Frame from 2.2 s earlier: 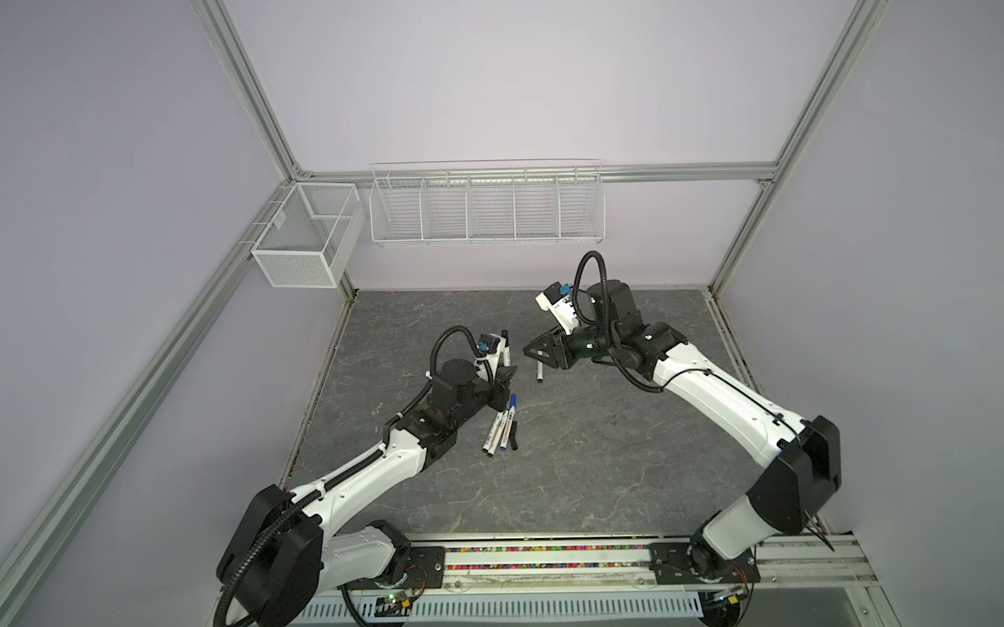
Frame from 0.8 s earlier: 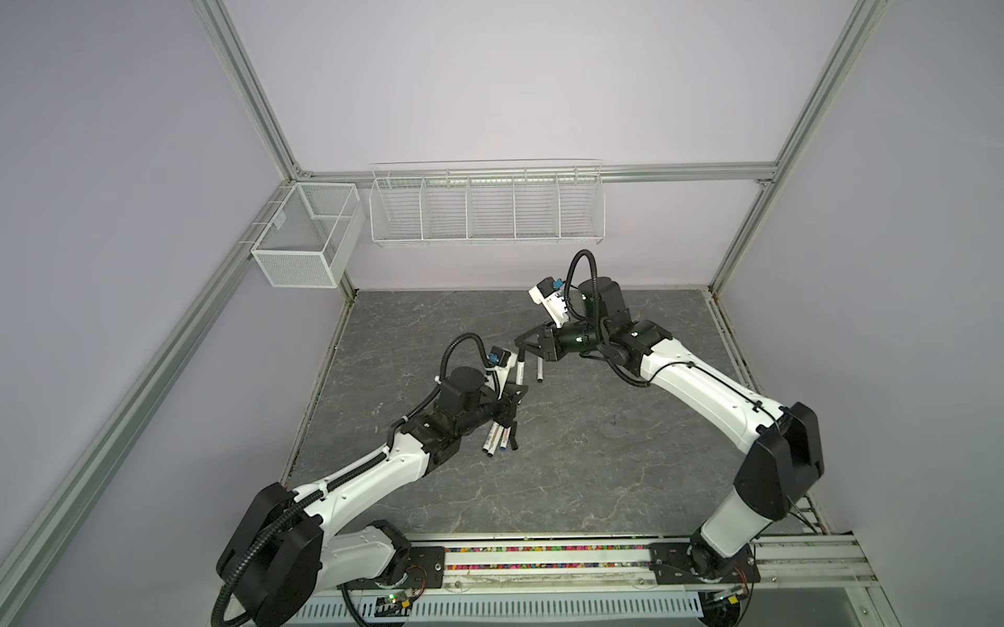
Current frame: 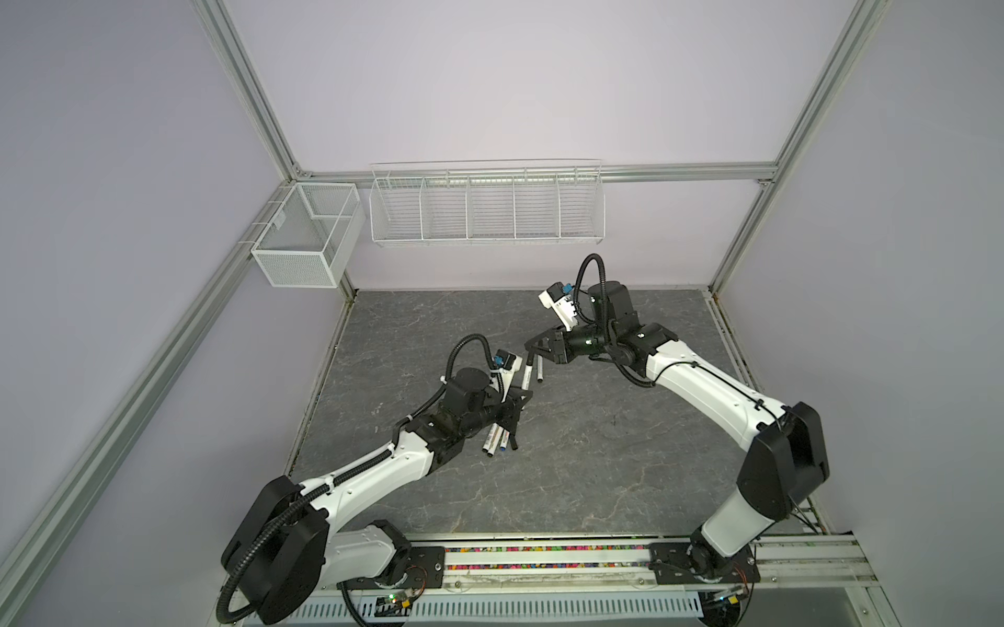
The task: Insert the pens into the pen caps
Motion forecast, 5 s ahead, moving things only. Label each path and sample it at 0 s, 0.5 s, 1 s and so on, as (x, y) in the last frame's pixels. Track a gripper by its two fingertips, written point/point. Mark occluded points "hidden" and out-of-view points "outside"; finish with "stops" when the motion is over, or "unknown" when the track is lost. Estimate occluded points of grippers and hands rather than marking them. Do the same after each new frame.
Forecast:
white pen with black cap: (525, 378) (532, 364) (532, 367) (532, 370) (534, 368) (529, 367) (526, 371) (534, 364) (519, 370) (518, 360) (519, 357)
robot's left gripper: (526, 390)/(529, 392) (533, 378)/(536, 380) (535, 382)/(538, 384) (534, 382)/(538, 384) (535, 380)/(539, 382) (530, 371)/(533, 373) (524, 379)/(527, 380) (534, 369)/(538, 371) (522, 372)/(524, 373) (525, 366)/(528, 366) (525, 360)/(528, 359)
robot's right gripper: (525, 348)/(528, 347) (521, 355)/(526, 353) (521, 350)/(527, 348) (523, 347)/(527, 346) (525, 349)/(528, 348) (520, 347)/(523, 345) (519, 358)/(521, 356) (524, 353)/(526, 351) (532, 335)/(540, 338) (553, 309)/(565, 314) (557, 326)/(572, 330)

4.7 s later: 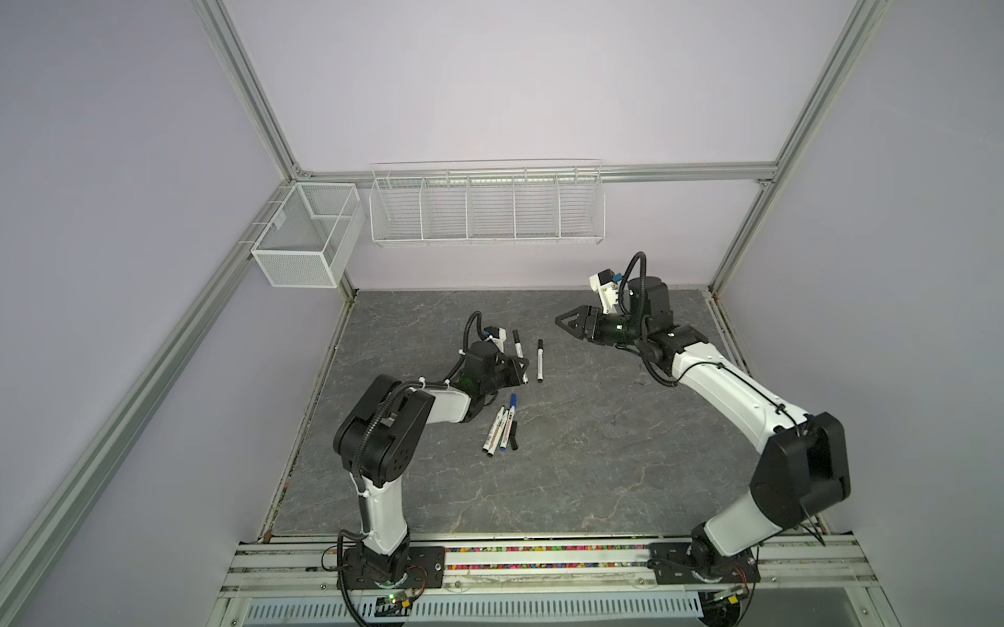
robot's left gripper: (525, 364)/(528, 363) (524, 366)/(528, 365) (520, 370)/(532, 368) (522, 370)/(536, 367) (522, 371)/(536, 368) (501, 348)/(519, 348) (474, 403)/(493, 404) (479, 411)/(497, 412) (487, 419)/(501, 420) (484, 428)/(497, 429) (491, 424)/(494, 425)
robot's right gripper: (556, 320)/(569, 325) (559, 327)/(573, 331) (561, 328)/(575, 332) (545, 341)/(560, 345) (536, 357)/(552, 361) (542, 350)/(558, 353) (539, 356)/(556, 357) (540, 360)/(556, 360) stops

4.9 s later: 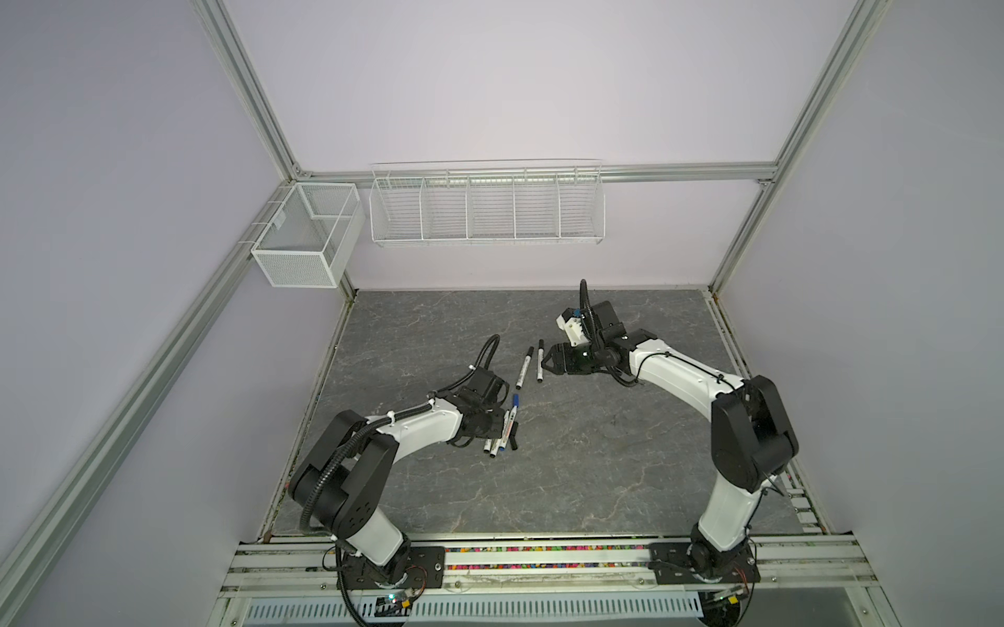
white pen: (494, 429) (513, 378) (516, 386) (517, 386) (519, 384) (518, 382) (518, 383) (489, 377) (461, 377) (447, 382) (441, 383)
robot's left gripper: (491, 426)/(494, 427) (512, 379)/(515, 380) (517, 377)/(519, 378) (516, 375)/(520, 375) (512, 382)/(524, 384) (517, 383)/(527, 385) (523, 380)/(526, 381) (498, 376)/(503, 376) (462, 386)/(466, 385) (454, 392)/(458, 390) (446, 393)/(450, 391)
robot's right gripper: (542, 365)/(559, 365) (527, 364)/(542, 364) (512, 357)/(523, 356) (510, 362)/(514, 362) (514, 356)/(517, 356) (513, 356)/(516, 356) (512, 357)/(515, 357) (519, 380)/(533, 377) (512, 450)/(524, 435) (509, 451)/(519, 436) (510, 444)/(516, 436)

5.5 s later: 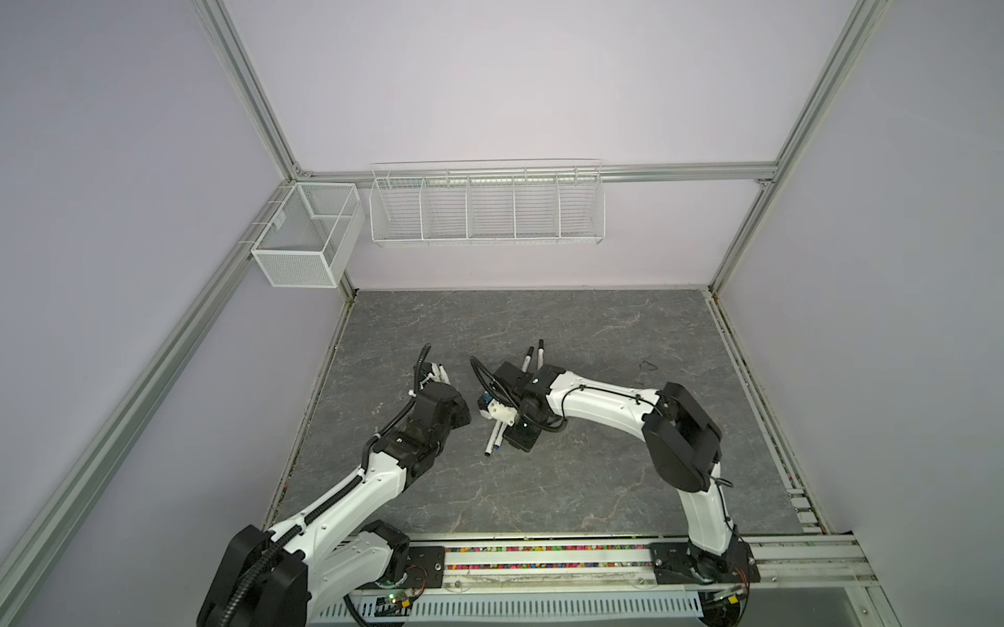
white pen: (447, 386) (481, 393) (503, 397) (505, 395) (505, 395) (507, 395) (509, 395) (514, 383) (519, 365) (516, 354) (512, 363)
black pen cap: hidden hidden (513, 356) (508, 360) (506, 357) (506, 359) (511, 362) (515, 352) (519, 333) (516, 326) (514, 334)
robot's left gripper: (453, 398)/(457, 397) (487, 407)/(491, 407) (508, 408)/(512, 408) (509, 406)/(513, 407) (511, 406)/(514, 407) (511, 406)/(514, 407) (512, 407)/(515, 408) (519, 391)/(523, 392) (524, 369)/(528, 370) (523, 356)/(526, 357) (517, 365)/(521, 366)
robot's right gripper: (516, 445)/(519, 440) (529, 366)/(533, 364) (510, 357)/(513, 356) (507, 363)/(510, 362) (505, 359)/(508, 359) (505, 360)/(507, 360) (508, 365)/(511, 364) (513, 356)/(516, 355) (516, 337)/(518, 336) (511, 351)/(515, 348) (518, 357)/(527, 352)

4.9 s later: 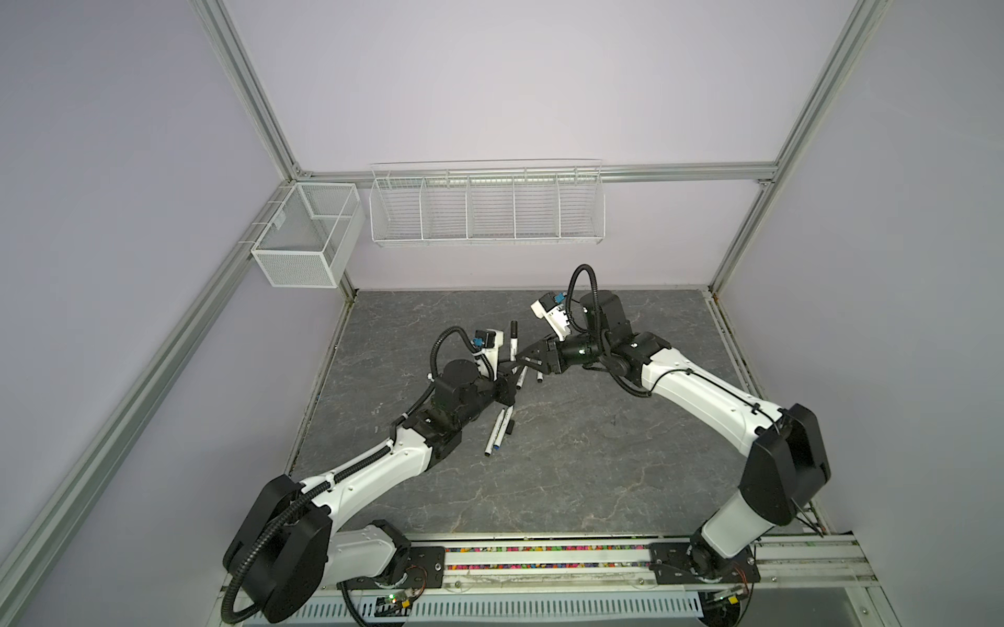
white pen: (513, 359) (510, 377) (511, 380) (511, 381) (511, 381) (510, 384) (517, 383) (518, 384) (521, 384) (517, 376) (512, 360)
black pen cap: (515, 331) (512, 347) (513, 350) (513, 353) (515, 353) (515, 356) (523, 353) (522, 354) (522, 355) (514, 346) (506, 333)
robot's left gripper: (519, 361)/(523, 363) (516, 379)/(520, 380) (516, 382)/(520, 383) (516, 383)/(520, 384) (515, 380)/(519, 381) (511, 382)/(515, 383) (518, 380)/(522, 382) (521, 371)/(524, 372) (525, 367)/(528, 369) (518, 360)/(521, 361) (515, 350)/(518, 350)
robot's right gripper: (516, 358)/(525, 353) (515, 338)/(524, 334) (507, 340)/(514, 337) (506, 350)/(509, 349) (508, 354)/(511, 352) (508, 359)/(510, 357) (519, 356)/(521, 355) (517, 358)/(518, 357) (518, 358)/(520, 356) (518, 358)/(522, 358) (534, 360)/(541, 362)

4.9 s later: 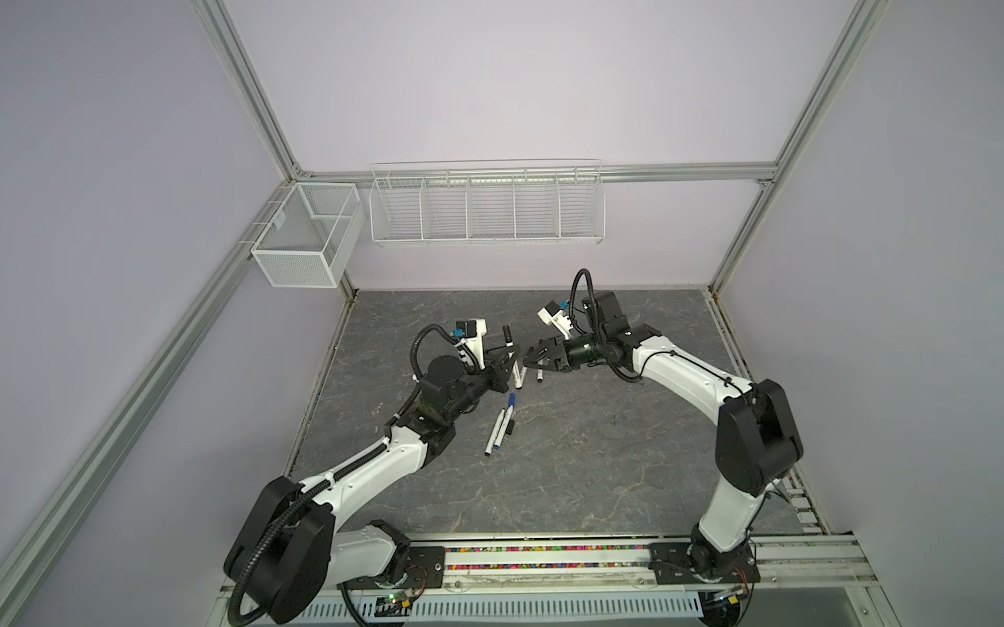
white pen: (513, 361) (508, 356) (510, 368) (510, 365) (510, 362) (513, 361) (525, 376) (528, 376) stops
black pen cap: (507, 334) (505, 331) (510, 346) (510, 343) (511, 339) (514, 335) (526, 348) (531, 348) (535, 349) stops
robot's left gripper: (514, 348)/(517, 348) (510, 345)/(513, 344) (513, 362)/(516, 361) (510, 368)/(518, 367) (510, 369)/(519, 367) (516, 349)/(518, 349) (533, 363)/(536, 364) (536, 363)/(538, 363) stops
robot's right gripper: (524, 363)/(531, 365) (560, 343)/(569, 346) (561, 345)/(571, 349) (562, 349)/(572, 353) (563, 350)/(573, 354) (555, 352)/(564, 355) (534, 354)/(543, 356) (536, 350)/(545, 352) (534, 343)/(544, 344) (532, 349)/(537, 350) (532, 347)/(535, 348)

